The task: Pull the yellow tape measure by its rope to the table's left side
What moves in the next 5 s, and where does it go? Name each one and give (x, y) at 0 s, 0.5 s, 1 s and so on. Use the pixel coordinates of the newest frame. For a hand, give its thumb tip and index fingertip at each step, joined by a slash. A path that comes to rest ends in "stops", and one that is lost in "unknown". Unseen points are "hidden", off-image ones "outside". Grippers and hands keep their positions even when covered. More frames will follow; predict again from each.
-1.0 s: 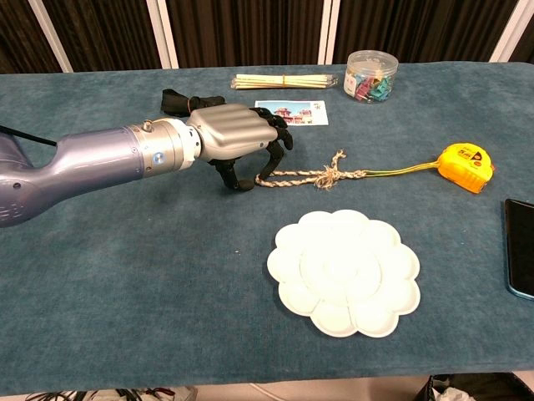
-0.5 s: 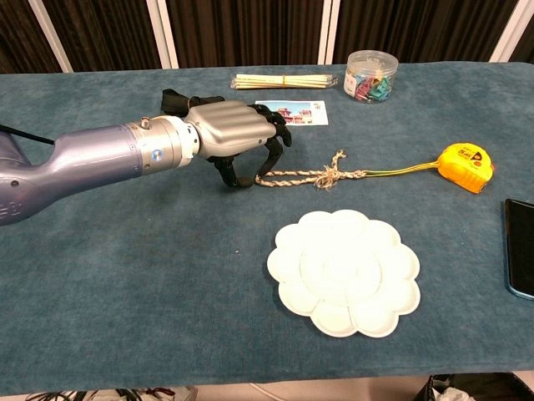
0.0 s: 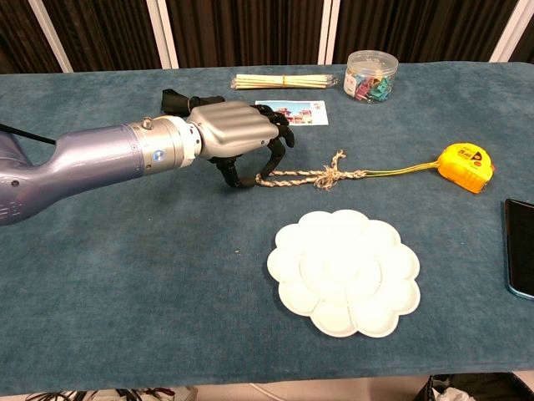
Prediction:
yellow tape measure: (466, 166) (466, 166) (465, 166) (460, 165) (411, 159) (324, 148) (232, 143) (145, 144) (82, 150) stops
knotted beige rope loop: (314, 175) (314, 175) (312, 175) (304, 171) (257, 153) (168, 131) (70, 130) (18, 134) hidden (25, 165) (39, 175)
five-fingered robot hand: (254, 181)/(262, 176) (253, 185)/(260, 179) (252, 183)/(258, 178) (243, 175)/(249, 170) (193, 151)/(199, 146) (101, 124)/(107, 118) (6, 119)/(11, 112) outside outside (0, 138)/(19, 119) (7, 144)/(63, 74)

